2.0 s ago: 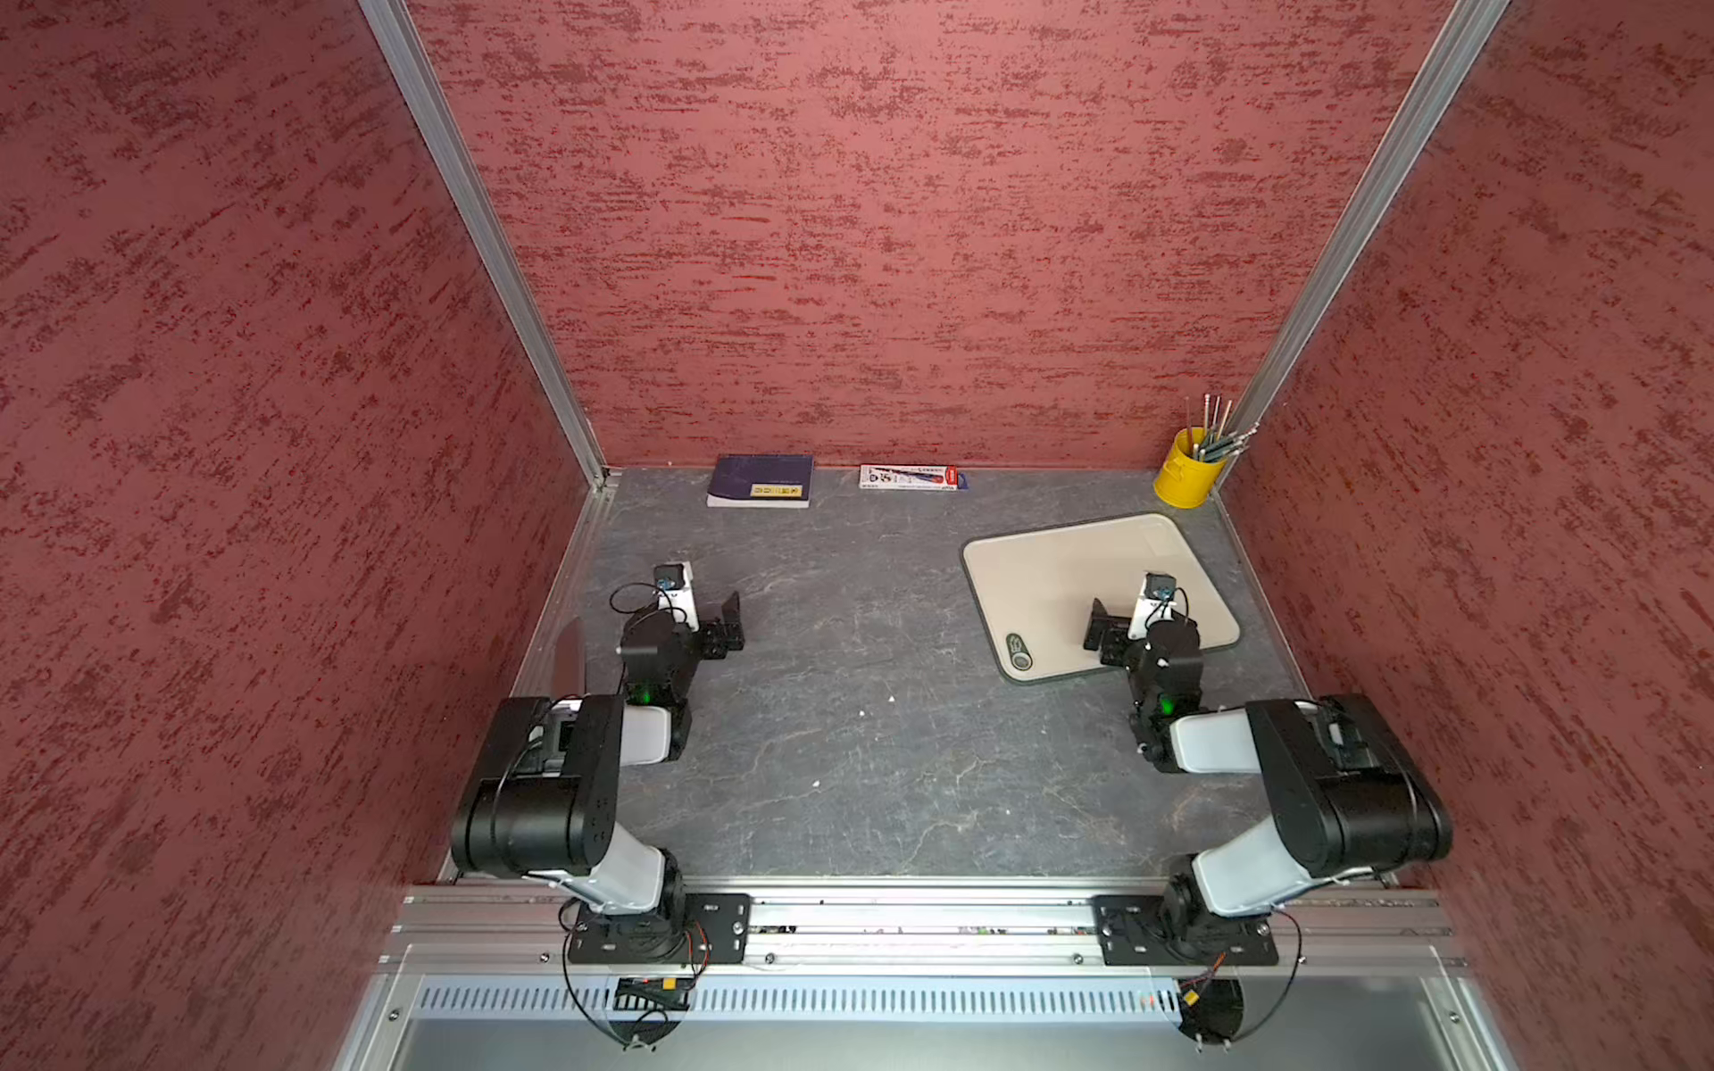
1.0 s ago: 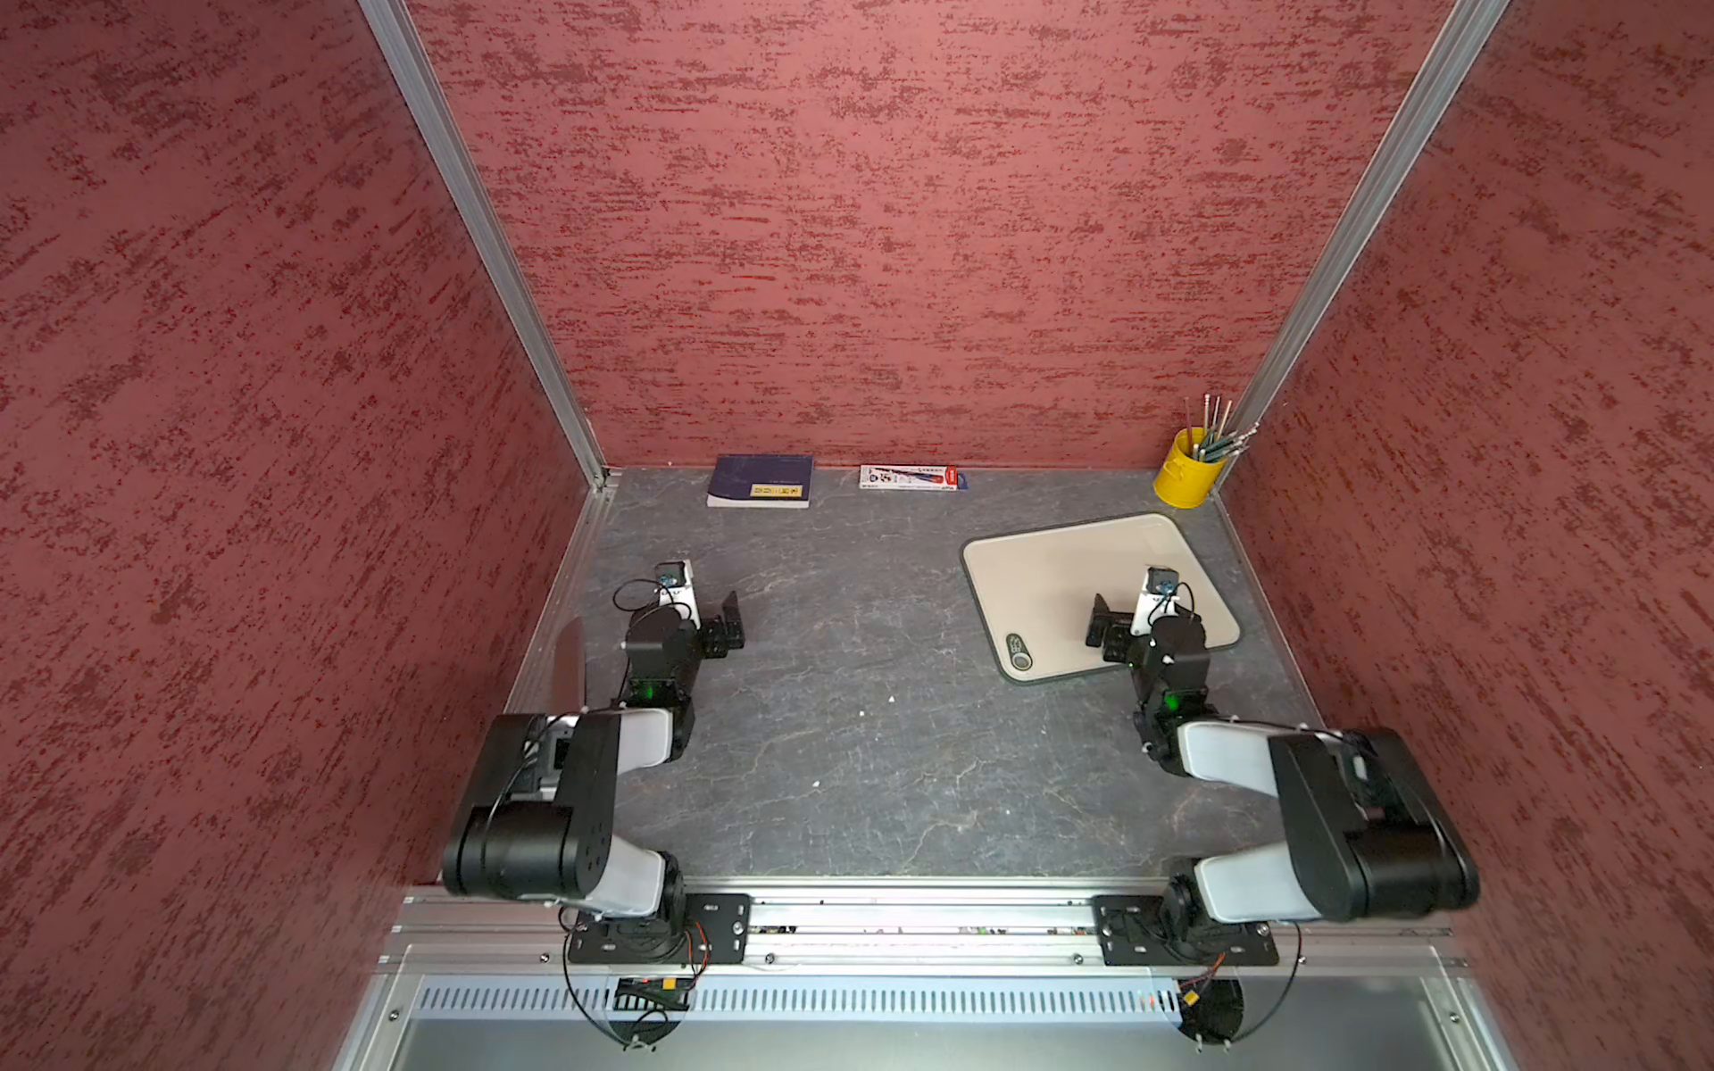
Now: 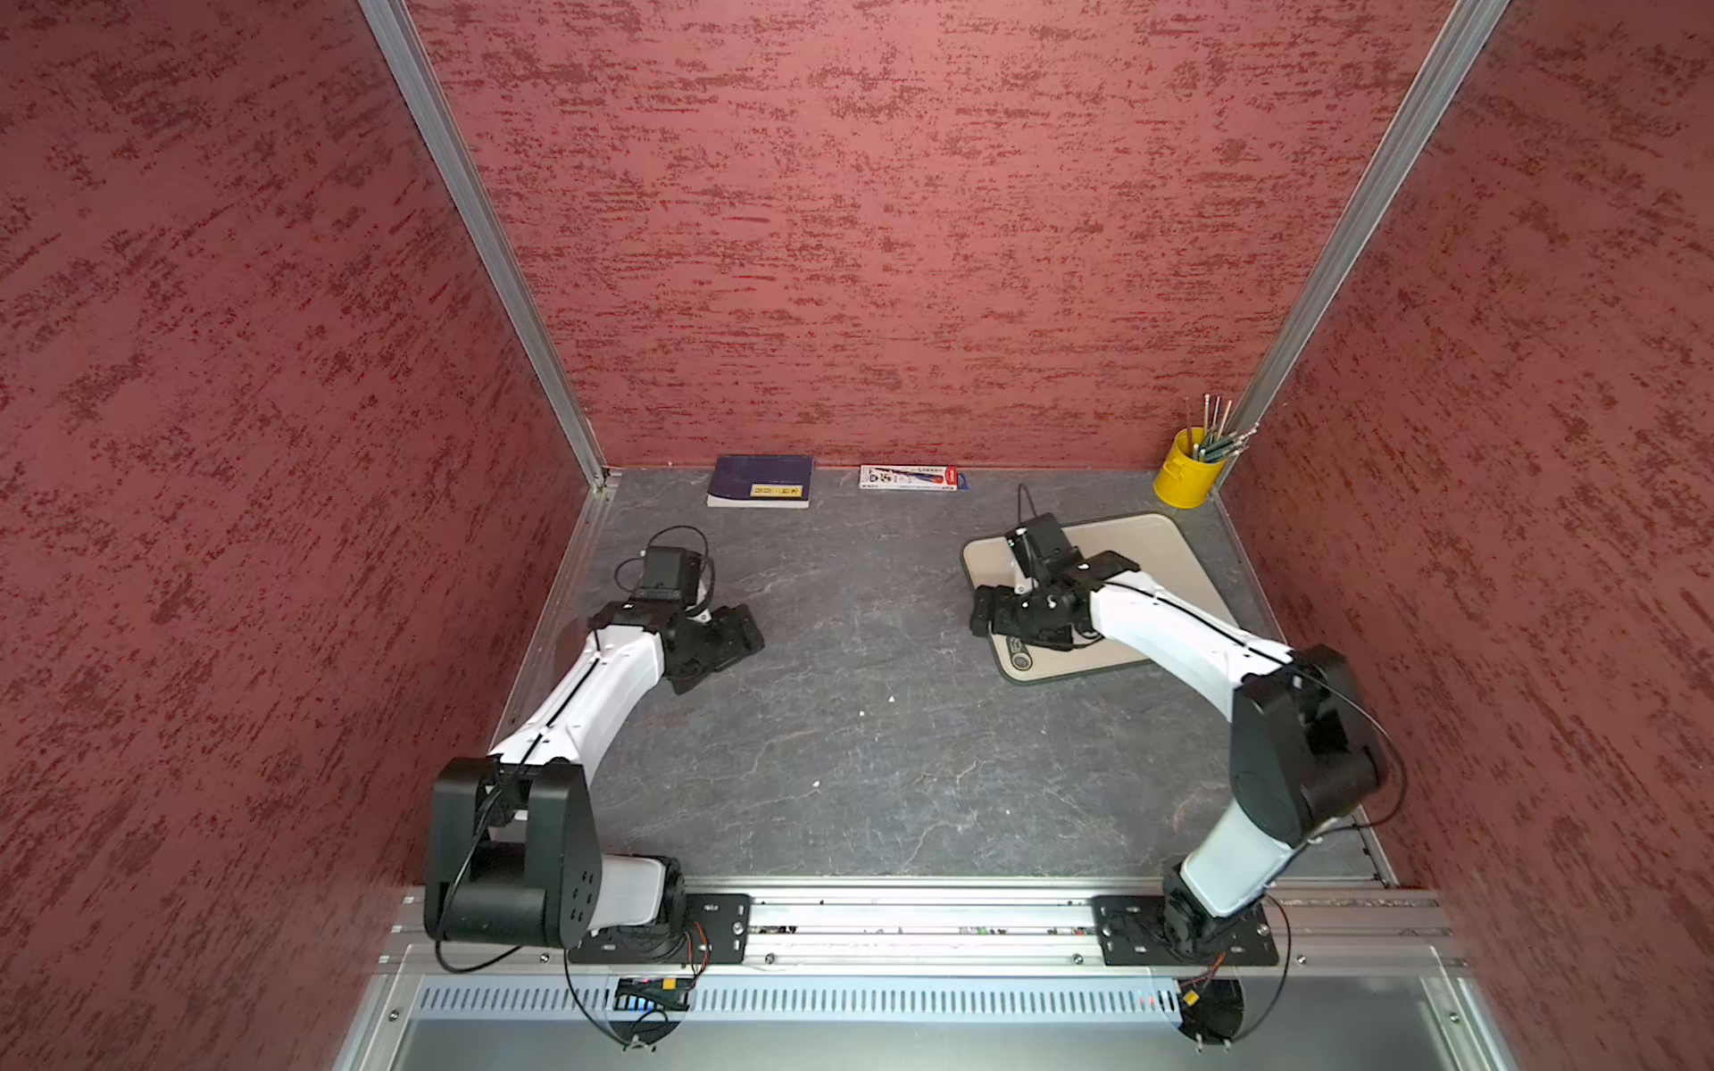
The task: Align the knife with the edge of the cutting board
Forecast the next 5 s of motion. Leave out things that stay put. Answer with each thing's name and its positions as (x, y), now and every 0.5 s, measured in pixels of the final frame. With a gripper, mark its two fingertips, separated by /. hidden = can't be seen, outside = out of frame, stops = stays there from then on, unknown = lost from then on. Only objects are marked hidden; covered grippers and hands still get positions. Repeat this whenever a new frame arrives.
beige cutting board: (1101, 594) (1101, 594) (1101, 594) (1076, 601) (954, 632) (953, 632) (953, 632) (945, 629) (935, 600) (929, 592) (921, 592)
robot's left gripper: (709, 667)/(759, 639) (737, 692)/(791, 667) (731, 695)/(787, 670) (711, 691)/(764, 659) (694, 699)/(743, 661) (767, 683)/(811, 652) (786, 679)/(828, 649) (809, 665)/(846, 638) (810, 645)/(847, 619) (805, 636)/(841, 610) (795, 633)/(831, 608)
robot's right gripper: (974, 622)/(1032, 633) (960, 658)/(1019, 664) (964, 654)/(1023, 656) (942, 660)/(998, 663) (792, 684)/(846, 676) (937, 582)/(993, 597) (1044, 648)/(1100, 676) (1028, 655)/(1079, 687) (1018, 609)/(1064, 640) (1009, 609)/(1057, 636) (999, 612)/(1047, 638)

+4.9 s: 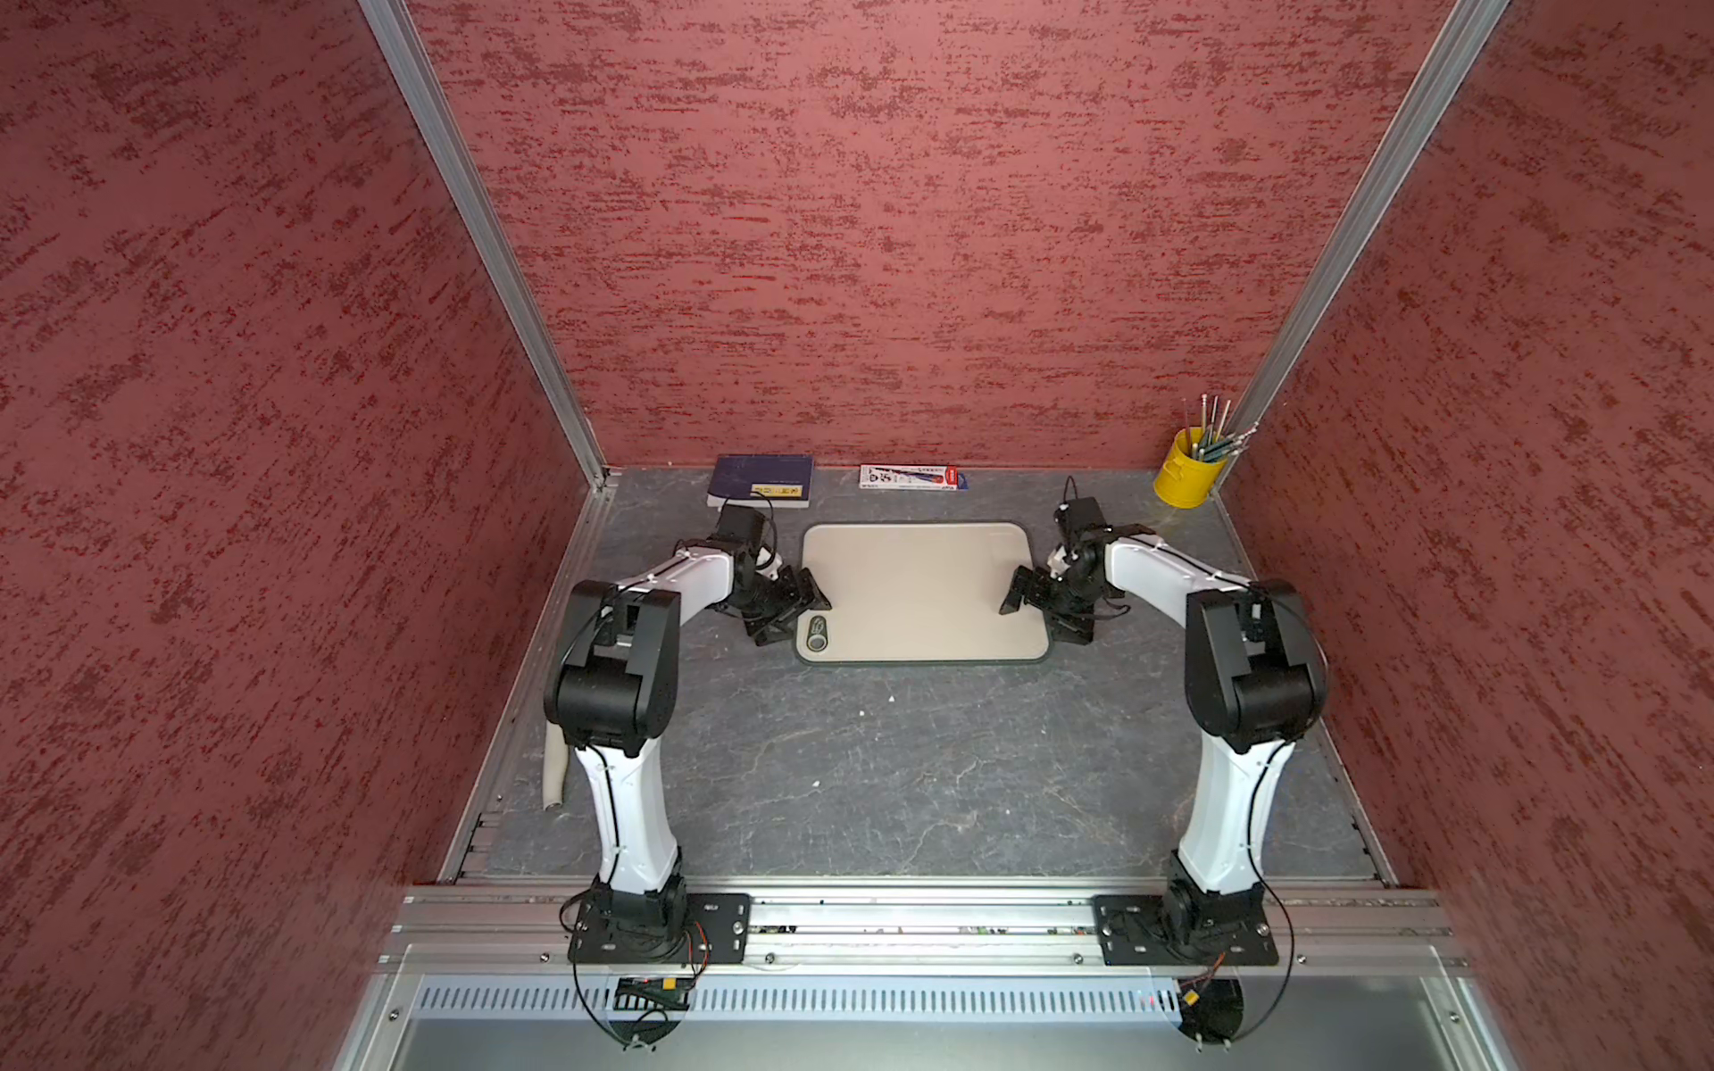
robot's left gripper: (795, 633)/(831, 607) (794, 633)/(832, 607) (795, 633)/(833, 606) (795, 634)/(833, 608) (794, 633)/(836, 604) (774, 632)/(819, 600) (657, 640)/(704, 599) (562, 736)/(602, 679) (545, 772)/(576, 712) (548, 754)/(565, 706) (540, 748)/(553, 710)
robot's right gripper: (999, 612)/(1047, 637) (997, 614)/(1049, 638) (997, 613)/(1049, 638) (997, 613)/(1049, 638) (999, 611)/(1051, 637) (1020, 601)/(1070, 632) (1046, 589)/(1097, 625) (1040, 607)/(1090, 645) (1027, 613)/(1078, 650) stops

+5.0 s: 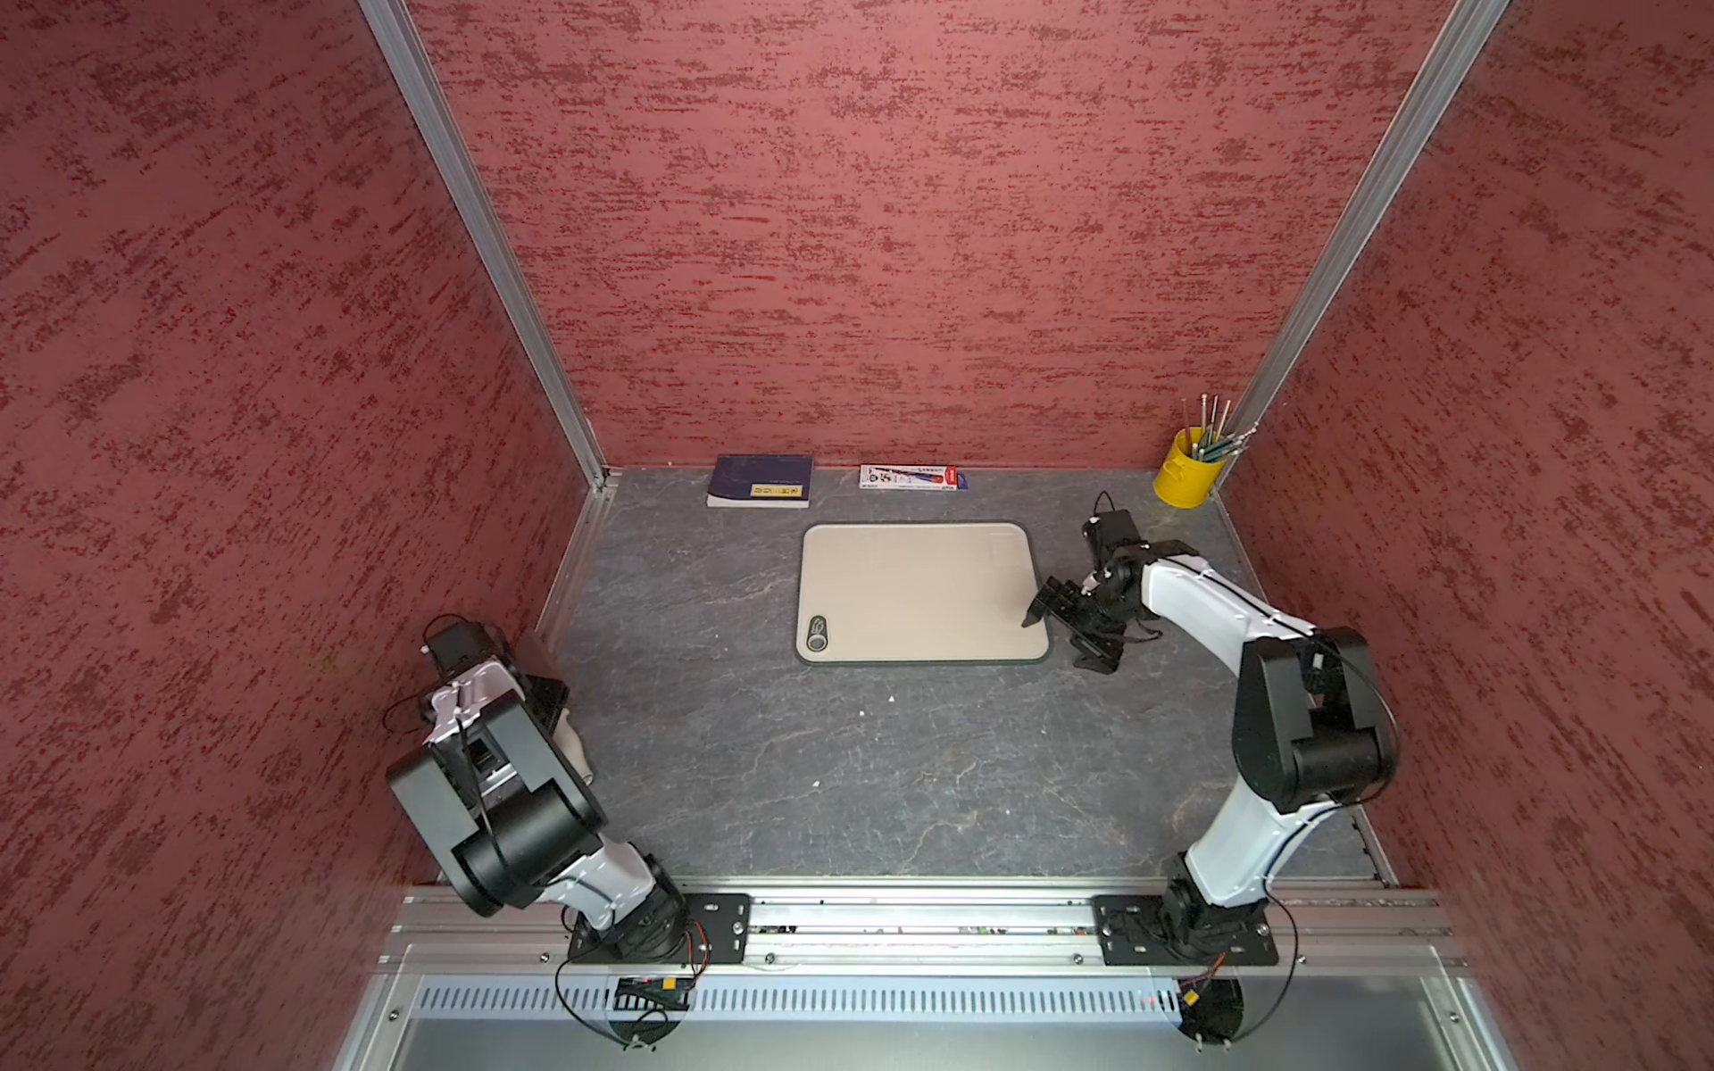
white-handled knife: (554, 707) (576, 675) (726, 669) (782, 720) (801, 736) (801, 736) (801, 736) (826, 656) (852, 576) (977, 627) (1009, 635)
robot's left gripper: (540, 748)/(553, 710) (581, 693)/(593, 672) (731, 689)/(746, 675) (847, 705)/(870, 681) (683, 671)/(699, 638) (652, 712)/(669, 678) (643, 720)/(660, 686) (641, 721)/(658, 686) (644, 721)/(662, 686) (668, 723)/(691, 689) (676, 724)/(701, 691)
robot's right gripper: (1024, 624)/(1073, 662) (1024, 629)/(1074, 668) (1022, 628)/(1072, 667) (1007, 636)/(1058, 669) (858, 722)/(917, 710) (782, 792)/(834, 753) (811, 794)/(848, 762) (826, 772)/(840, 756) (874, 623)/(893, 613) (1007, 667)/(1024, 664) (1009, 676)/(1027, 673)

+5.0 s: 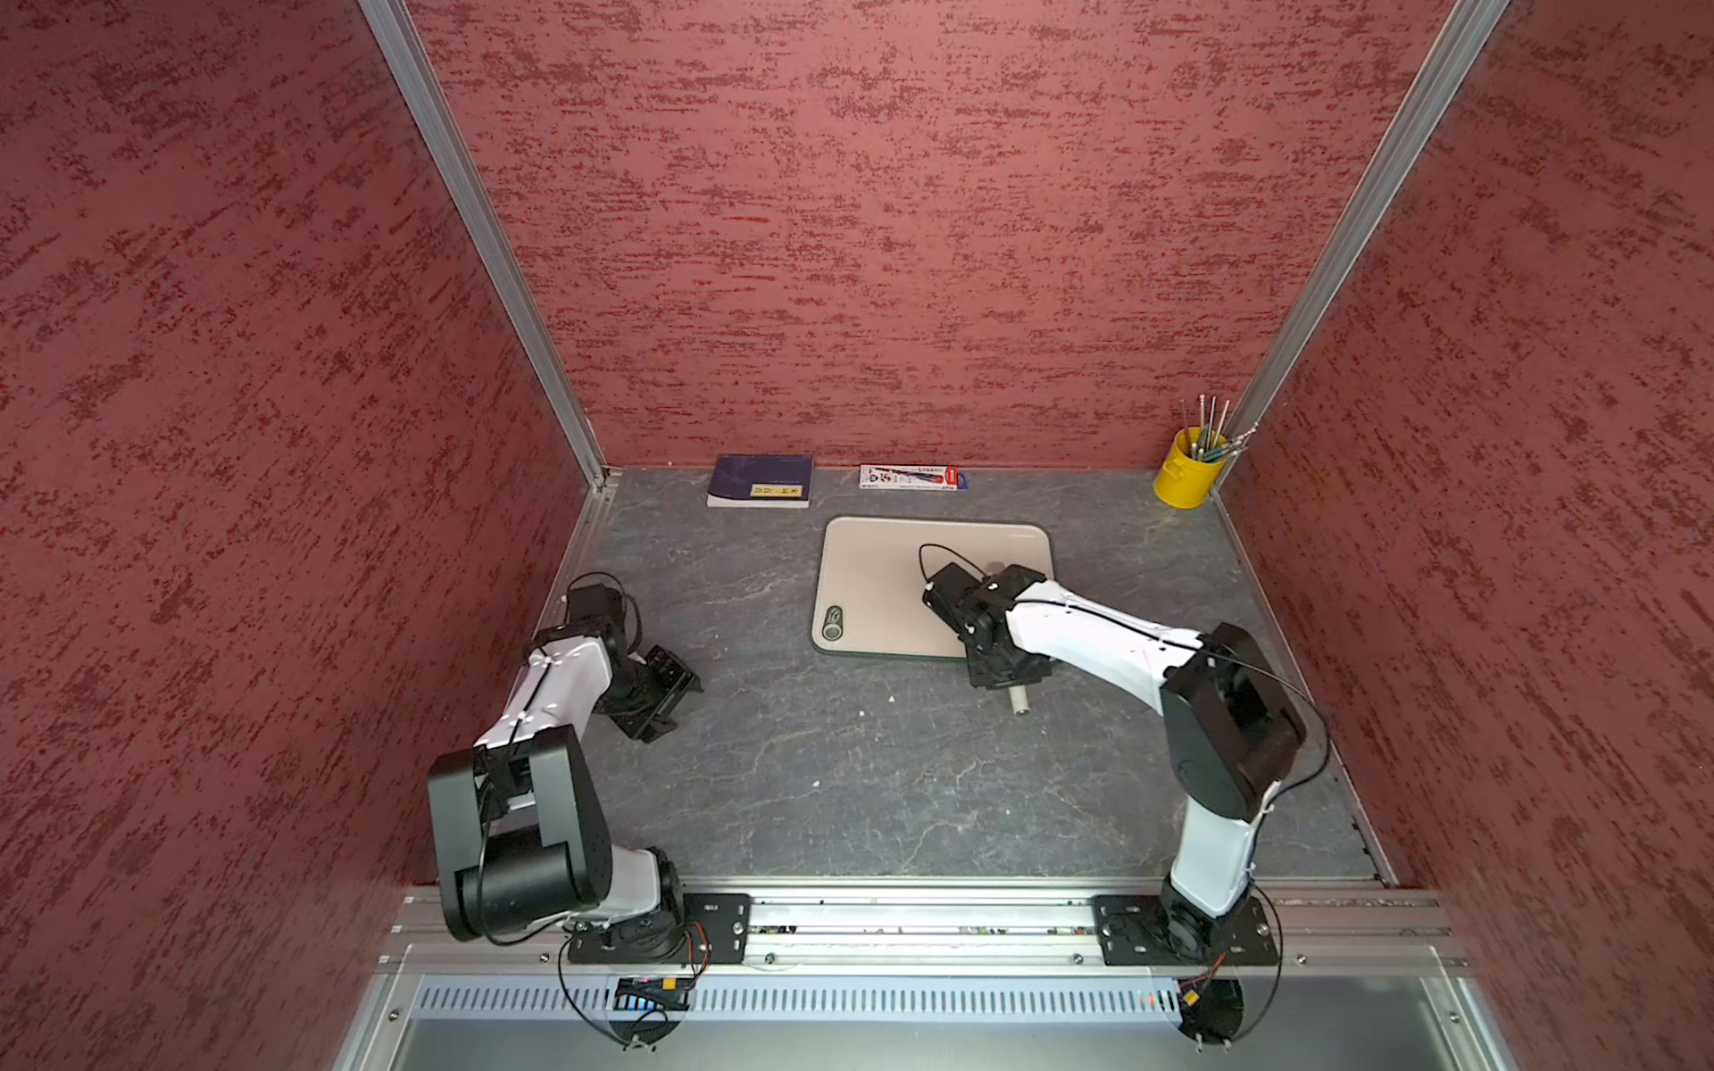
white-handled knife: (1007, 635) (1034, 643) (1036, 645) (1045, 649) stops
robot's right gripper: (1007, 674)/(1025, 671) (1033, 684)/(1049, 679) (1035, 695)/(1050, 689) (1044, 697)/(1058, 691) (1052, 698)/(1067, 693) (1046, 700)/(1060, 694) (1042, 700)/(1057, 695) (1026, 705)/(1057, 696) (1011, 705)/(1058, 701) (1007, 698)/(1047, 698) (1011, 690)/(1044, 692)

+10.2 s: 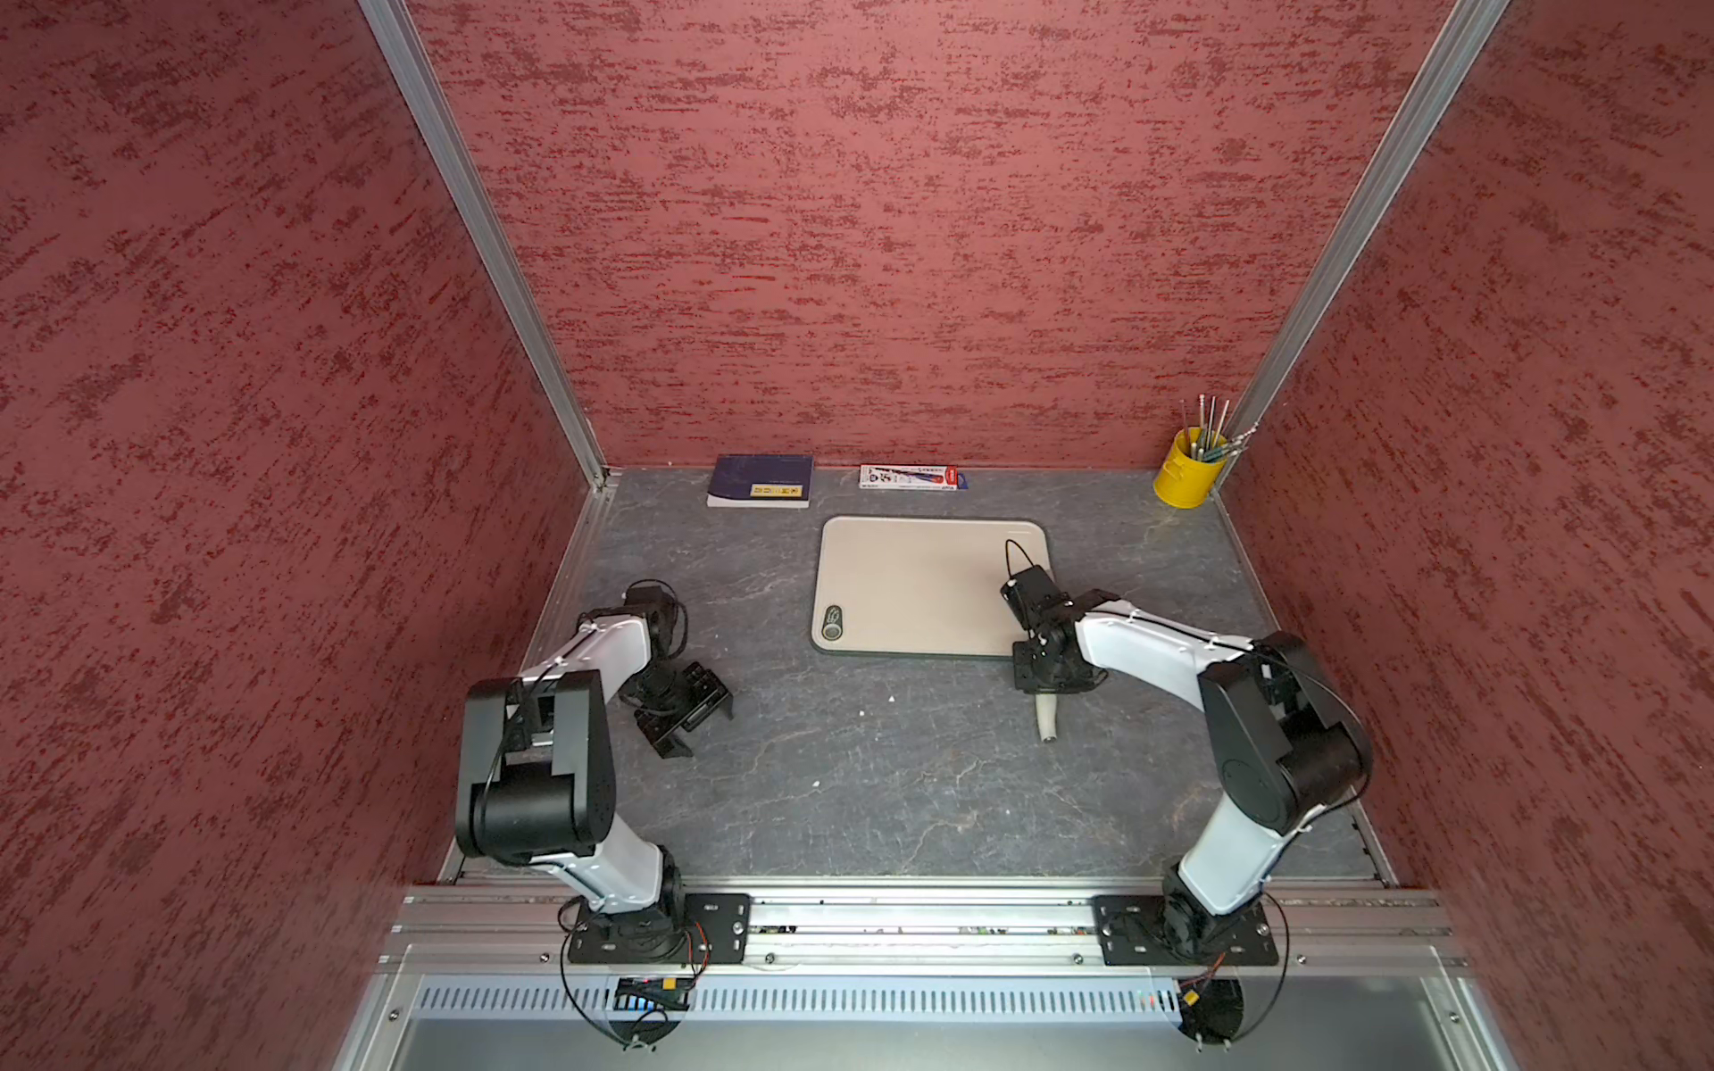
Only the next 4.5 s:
robot's left gripper: (692, 752)/(729, 718) (692, 752)/(730, 718) (692, 752)/(730, 718) (692, 752)/(730, 718) (692, 752)/(731, 718) (692, 752)/(731, 717) (691, 753)/(731, 717) (691, 753)/(731, 717) (674, 634)/(737, 600) (682, 627)/(751, 622)
robot's right gripper: (1034, 681)/(1054, 681) (1034, 681)/(1053, 681) (1034, 682)/(1053, 682) (1034, 682)/(1053, 682) (1032, 683)/(1051, 683) (1031, 682)/(1051, 682) (1023, 677)/(1055, 678) (1020, 676)/(1058, 677) (1023, 590)/(1090, 604) (1085, 600)/(1158, 610)

